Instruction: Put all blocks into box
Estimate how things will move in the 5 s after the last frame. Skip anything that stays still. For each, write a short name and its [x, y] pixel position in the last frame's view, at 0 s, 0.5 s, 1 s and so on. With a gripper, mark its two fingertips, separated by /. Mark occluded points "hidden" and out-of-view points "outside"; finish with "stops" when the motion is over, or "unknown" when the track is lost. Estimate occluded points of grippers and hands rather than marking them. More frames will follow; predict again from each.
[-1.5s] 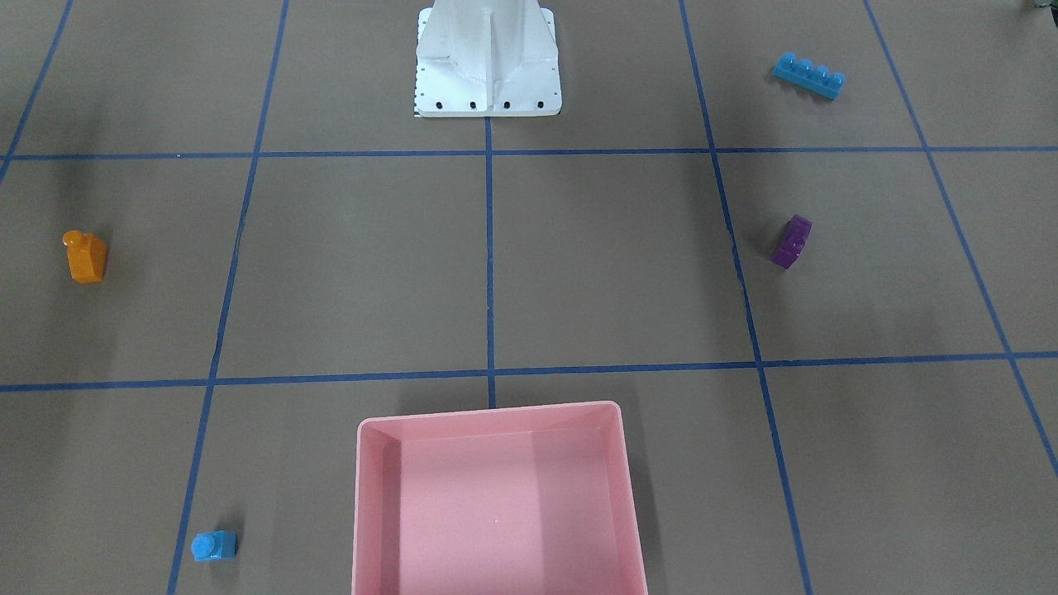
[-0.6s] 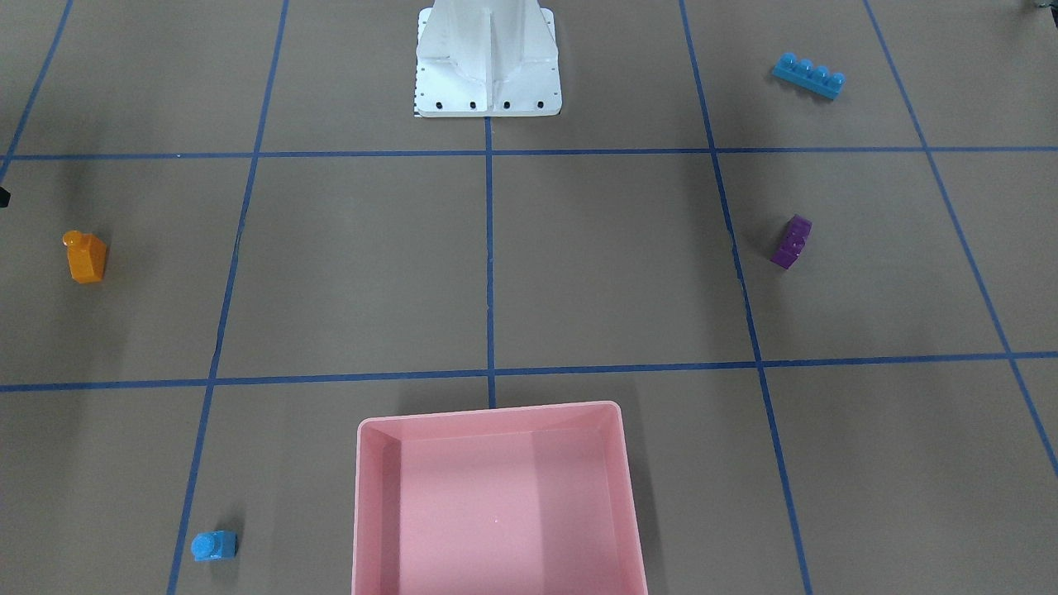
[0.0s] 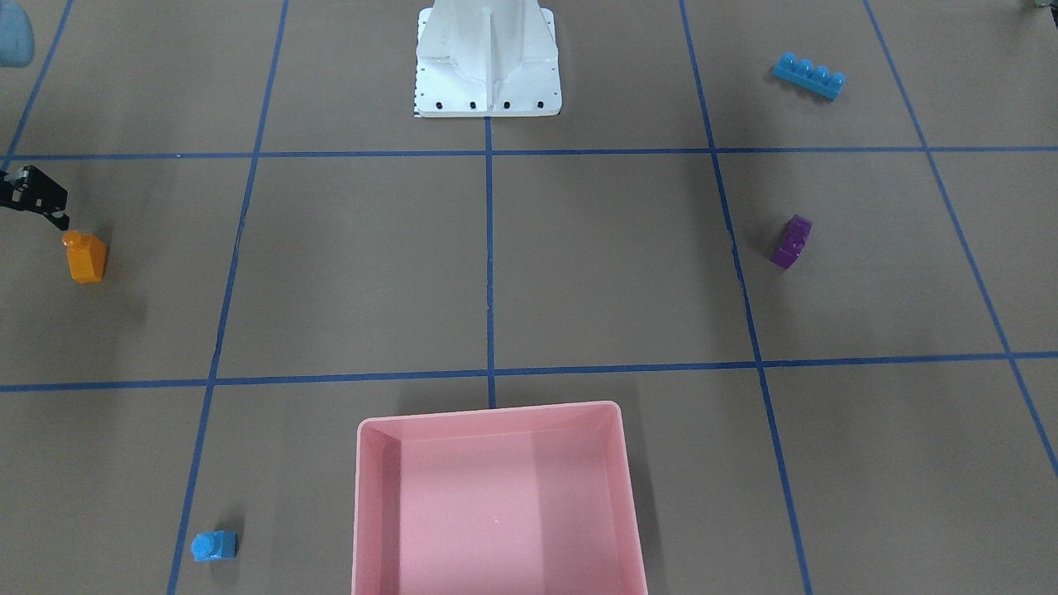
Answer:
orange block: [84, 256] [83, 257] [81, 258] [88, 263] [95, 267] [172, 334] [260, 410] [348, 487] [390, 499] [423, 496] [445, 494]
robot's right gripper: [68, 229]/outside [102, 256]/[42, 263] [95, 256]/[63, 260] [95, 252]/[72, 255] [109, 261]/[85, 264] [184, 313]/[157, 316] [280, 402]/[250, 404] [372, 477]/[340, 478] [412, 487]/[383, 489] [433, 482]/[369, 487] [427, 470]/[344, 473]

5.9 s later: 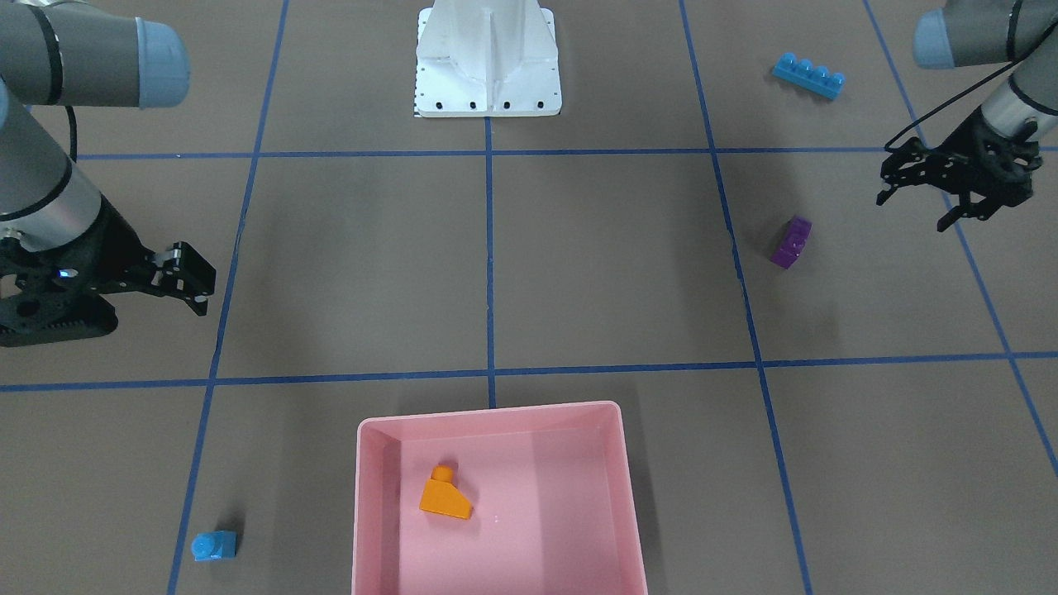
purple block: [792, 241] [791, 241] [791, 241] [771, 240] [716, 282] [634, 389] [591, 472] [589, 506] stops
robot's left gripper: [937, 228]/[881, 203] [833, 237]/[782, 216] [801, 251]/[765, 235] [788, 250]/[769, 243] [727, 271]/[707, 269] [635, 374]/[609, 378] [605, 483]/[578, 493] [621, 465]/[552, 479] [633, 411]/[564, 414] [634, 406]/[566, 409] [637, 404]/[569, 406]
robot's right gripper: [205, 312]/[119, 321] [148, 280]/[65, 292] [142, 283]/[61, 294] [144, 287]/[63, 298] [166, 339]/[84, 351] [179, 412]/[98, 427] [195, 466]/[115, 480] [213, 509]/[135, 522] [232, 533]/[157, 544] [241, 529]/[191, 537] [221, 544]/[193, 548]

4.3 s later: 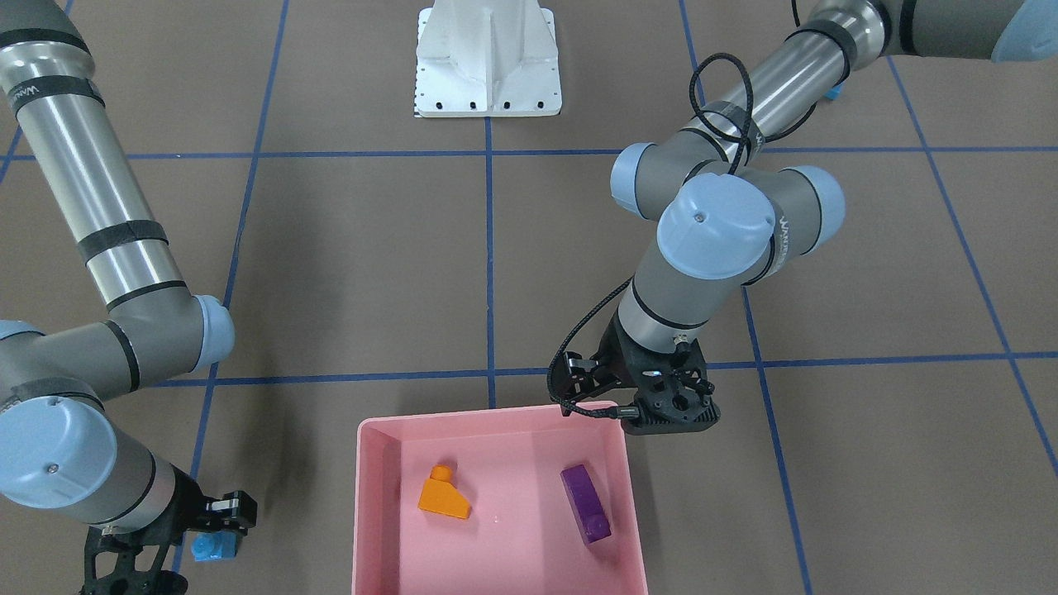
small blue block: [213, 545] hidden hidden hidden hidden [436, 542] [441, 532] stops
robot's left gripper: [634, 407]/[566, 409] [634, 406]/[566, 408] [656, 389]/[590, 390] [729, 344]/[667, 334] [738, 337]/[677, 326] [745, 329]/[685, 318] [805, 263]/[747, 246] [872, 195]/[817, 174] [876, 146]/[827, 123] [846, 91]/[799, 87] [847, 69]/[804, 78]
robot's right gripper: [245, 529]/[178, 539] [227, 535]/[200, 539] [216, 574]/[186, 577] outside [412, 552]/[381, 550] [441, 521]/[366, 514] [359, 459]/[274, 454] [229, 350]/[143, 352] [148, 247]/[62, 250] [136, 219]/[51, 223] [138, 213]/[52, 217]

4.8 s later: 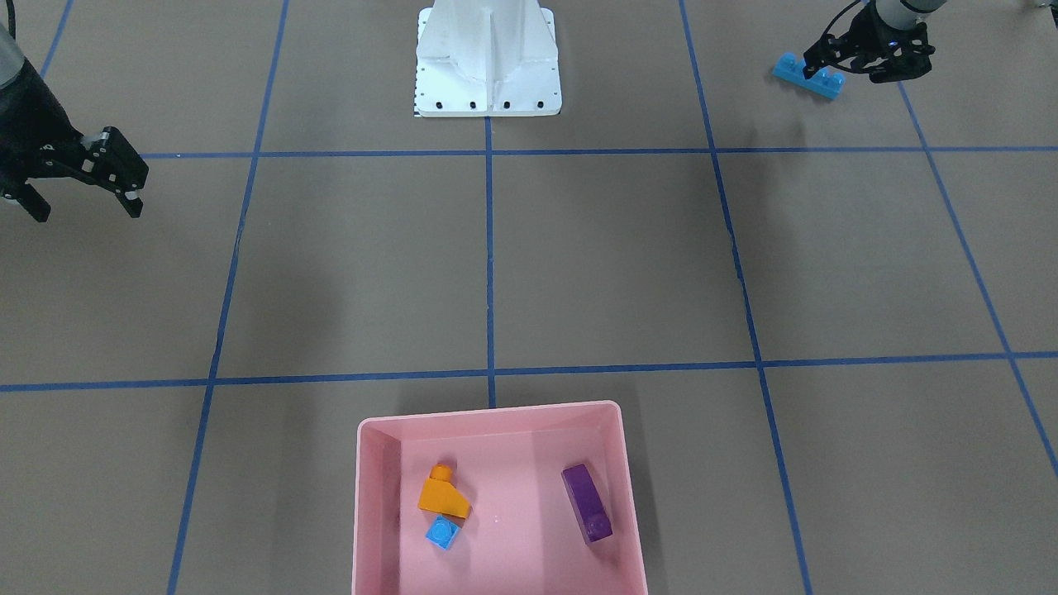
long blue block: [808, 74] [808, 72] [808, 70] [808, 68] [810, 53] [795, 60] [772, 78] [720, 128] [671, 195] [625, 277] [587, 360]
robot's left gripper: [849, 72]/[804, 77] [843, 70]/[801, 83] [836, 66]/[798, 79] [815, 69]/[798, 75] [814, 59]/[799, 64] [797, 50]/[782, 52] [779, 83]/[764, 80] [725, 136]/[708, 132] [678, 192]/[657, 188] [634, 273]/[611, 271] [594, 375]/[568, 379]
robot's right gripper: [137, 214]/[51, 218] [140, 212]/[54, 217] [142, 212]/[54, 218] [142, 212]/[55, 218] [142, 214]/[55, 219] [135, 214]/[48, 221] [105, 209]/[17, 218] [22, 190]/outside outside outside outside

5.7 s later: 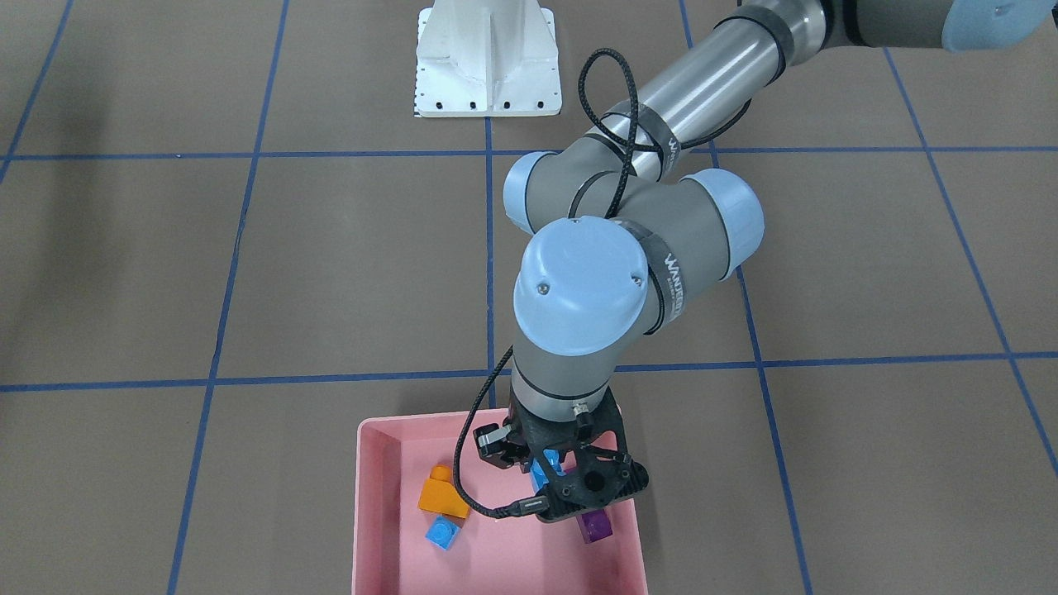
long blue block: [546, 469] [528, 480] [510, 490] [492, 500] stops
robot's left gripper: [555, 454]/[525, 462] [565, 446]/[498, 463] [595, 403]/[519, 407] [727, 339]/[660, 327] [796, 301]/[733, 283] [797, 298]/[735, 280] [796, 296]/[733, 278] [794, 291]/[732, 272] [798, 271]/[735, 252] [805, 256]/[741, 236] [885, 255]/[817, 232]

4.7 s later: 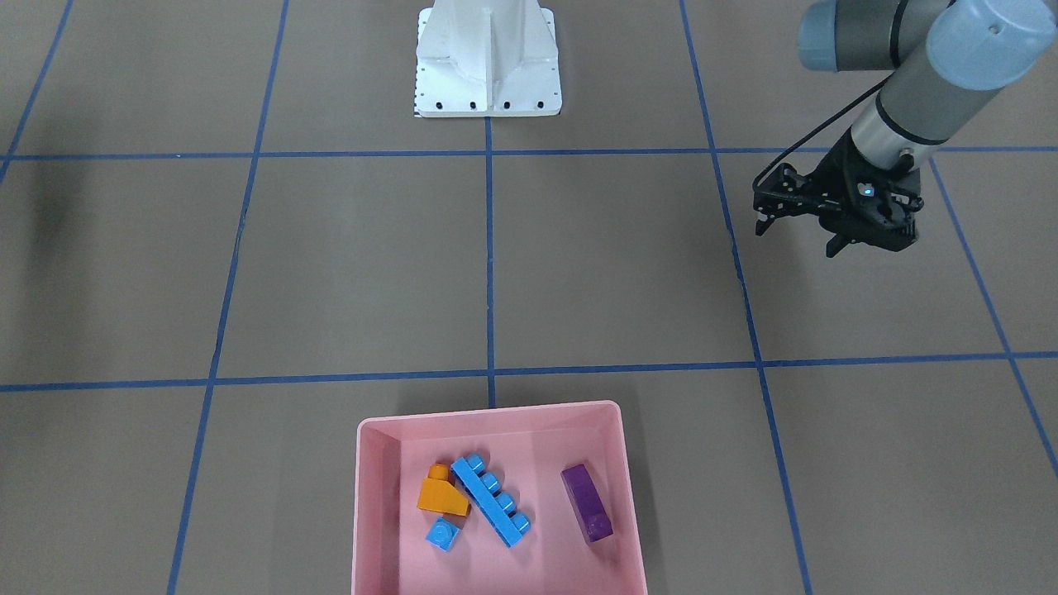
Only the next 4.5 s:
green block: hidden [46, 331] [179, 384] [326, 444] [434, 476] [486, 466] [538, 457] [570, 451] stops
robot's left gripper: [824, 253]/[760, 232] [937, 255]/[868, 230] [992, 246]/[921, 220] [993, 246]/[922, 220] [992, 247]/[921, 221] [992, 249]/[922, 224] [994, 249]/[924, 225] [1032, 238]/[963, 219] outside outside
robot's right gripper: outside [43, 325]/[15, 328] [232, 388]/[202, 387] [365, 444]/[333, 441] [469, 471]/[440, 470] [519, 451]/[469, 450] [549, 441]/[474, 438] [505, 433]/[423, 430] [344, 412]/[256, 417] [119, 355]/[22, 373]

